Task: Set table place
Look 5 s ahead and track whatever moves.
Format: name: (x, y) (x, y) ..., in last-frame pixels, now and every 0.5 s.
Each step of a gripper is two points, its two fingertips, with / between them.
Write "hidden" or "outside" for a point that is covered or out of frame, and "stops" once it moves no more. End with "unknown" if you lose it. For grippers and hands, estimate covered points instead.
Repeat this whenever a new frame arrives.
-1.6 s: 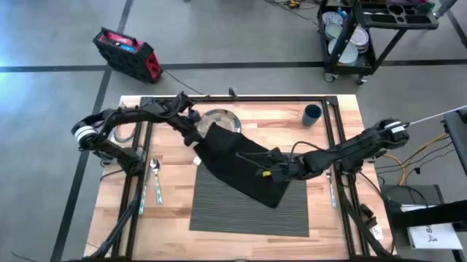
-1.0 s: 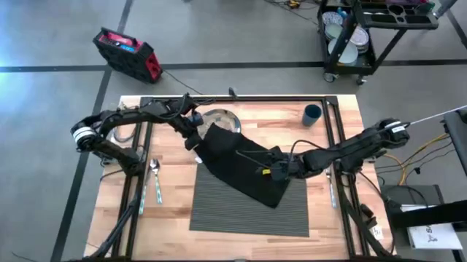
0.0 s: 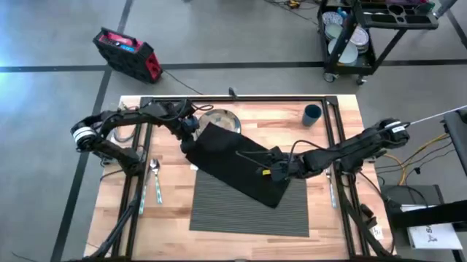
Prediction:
left gripper: (187, 153)/(190, 151) (186, 152)/(191, 149) (186, 152)/(193, 147) stops
right gripper: (266, 175)/(266, 165) (267, 171)/(267, 161) (269, 166)/(267, 156) (269, 164)/(267, 154) (268, 164)/(264, 154) (266, 165)/(262, 156) (264, 163)/(260, 154) (262, 155)/(257, 147) (265, 153)/(259, 145) (273, 160)/(268, 152) (281, 167)/(277, 159)

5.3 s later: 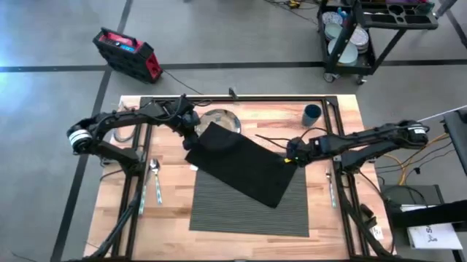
left gripper: (187, 151)/(196, 144) (187, 151)/(196, 144) (187, 151)/(196, 144) (187, 151)/(196, 144) (187, 151)/(196, 144) (188, 151)/(197, 144) (190, 152)/(199, 145) (196, 160)/(205, 151) (205, 169)/(211, 158) (209, 160)/(214, 149) (212, 152)/(217, 141)
right gripper: (287, 167)/(283, 158) (289, 168)/(285, 159) (289, 170)/(285, 161) (287, 168)/(284, 162) (283, 167)/(282, 164) (281, 168)/(280, 165) (279, 169)/(278, 166) (279, 170)/(278, 167) (278, 169)/(277, 166) (277, 167)/(276, 164) (276, 166)/(275, 163)

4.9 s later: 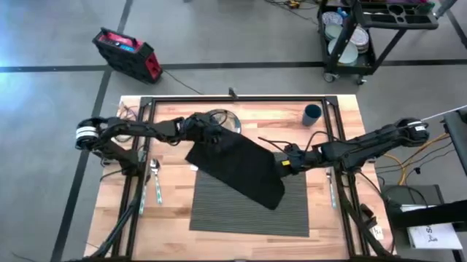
black cloth napkin: (239, 165) (239, 164) (239, 164) (237, 162) (236, 160) (236, 159) (236, 157) (235, 156) (235, 155) (236, 156) (241, 161)
left gripper: (212, 151)/(216, 140) (215, 153)/(219, 142) (215, 158)/(220, 147) (217, 161)/(221, 150) (218, 163)/(222, 152) (221, 167)/(226, 156) (229, 172)/(233, 162) (242, 174)/(241, 166) (254, 175)/(249, 169) (261, 175)/(254, 170) (260, 172)/(255, 165)
right gripper: (276, 166)/(275, 163) (275, 166)/(274, 163) (274, 166)/(274, 163) (276, 162)/(275, 159) (277, 158)/(277, 156) (277, 156)/(277, 154) (277, 154)/(277, 152) stops

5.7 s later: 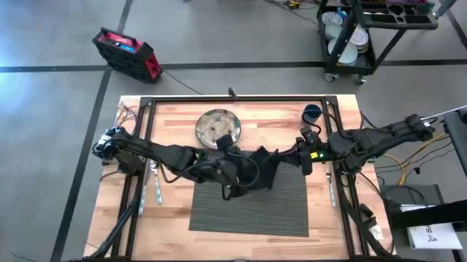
black cloth napkin: (248, 168) (254, 162) (256, 157) (256, 156) (256, 156) (256, 156) (256, 156) (254, 155) (250, 150) (252, 147) (247, 146)
left gripper: (258, 167)/(257, 158) (255, 167)/(252, 158) (240, 175)/(236, 161) (241, 173)/(236, 158) (243, 170)/(237, 156) (244, 161)/(240, 154) (236, 154)/(233, 151) (223, 145)/(222, 142) (227, 147)/(227, 144) (233, 148)/(232, 145) (225, 148)/(224, 145)
right gripper: (277, 156)/(277, 154) (266, 136)/(265, 134) (260, 122)/(260, 120) (260, 121)/(259, 118) (260, 119)/(259, 117) (260, 119)/(259, 117) (260, 121)/(259, 118) (264, 122)/(263, 119) (268, 115)/(267, 113) (273, 113)/(273, 110) (257, 111)/(256, 109)

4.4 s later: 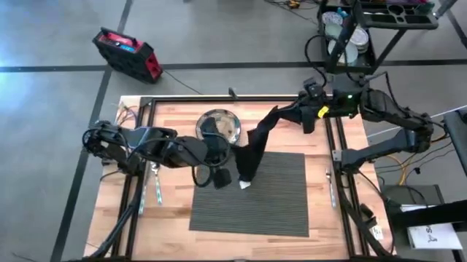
black cloth napkin: (252, 147) (248, 146) (243, 146) (235, 142) (235, 143) (237, 143) (240, 143) (242, 140) (247, 132) (254, 131) (257, 139)
left gripper: (234, 148)/(233, 145) (226, 148)/(225, 145) (218, 148)/(217, 146) (204, 132)/(203, 130) (205, 135)/(204, 132) (212, 136)/(212, 133) (218, 134)/(217, 131) (220, 132)/(220, 129) (221, 122)/(221, 119) (235, 127)/(235, 124) (245, 143)/(245, 140)
right gripper: (277, 113)/(276, 111) (260, 112)/(259, 110) (244, 111)/(243, 108) (233, 102)/(231, 100) (229, 104)/(228, 102) (236, 101)/(234, 99) (242, 99)/(240, 97) (246, 95)/(244, 93) (258, 88)/(257, 86) (273, 89)/(272, 86) (276, 96)/(275, 94)

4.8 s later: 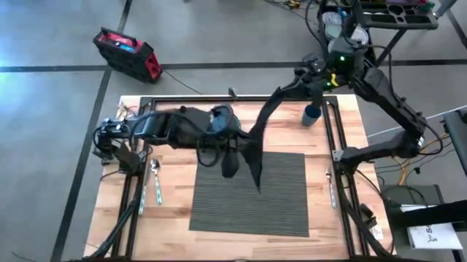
black cloth napkin: (257, 138) (257, 140) (251, 141) (241, 141) (239, 141) (241, 142) (243, 143) (244, 144) (245, 146) (248, 149) (248, 149)
left gripper: (247, 140)/(247, 138) (241, 147)/(241, 144) (228, 147)/(227, 145) (210, 148)/(210, 145) (211, 150)/(211, 147) (225, 152)/(225, 149) (232, 155)/(233, 152) (236, 159)/(237, 156) (235, 161)/(238, 156) (233, 162)/(239, 154) (230, 157)/(236, 147)
right gripper: (280, 94)/(279, 92) (270, 100)/(270, 98) (254, 107)/(252, 105) (237, 108)/(236, 106) (238, 107)/(236, 105) (247, 107)/(245, 105) (255, 113)/(253, 111) (263, 121)/(261, 119) (271, 121)/(268, 120) (279, 120)/(275, 118) (282, 132)/(277, 130)

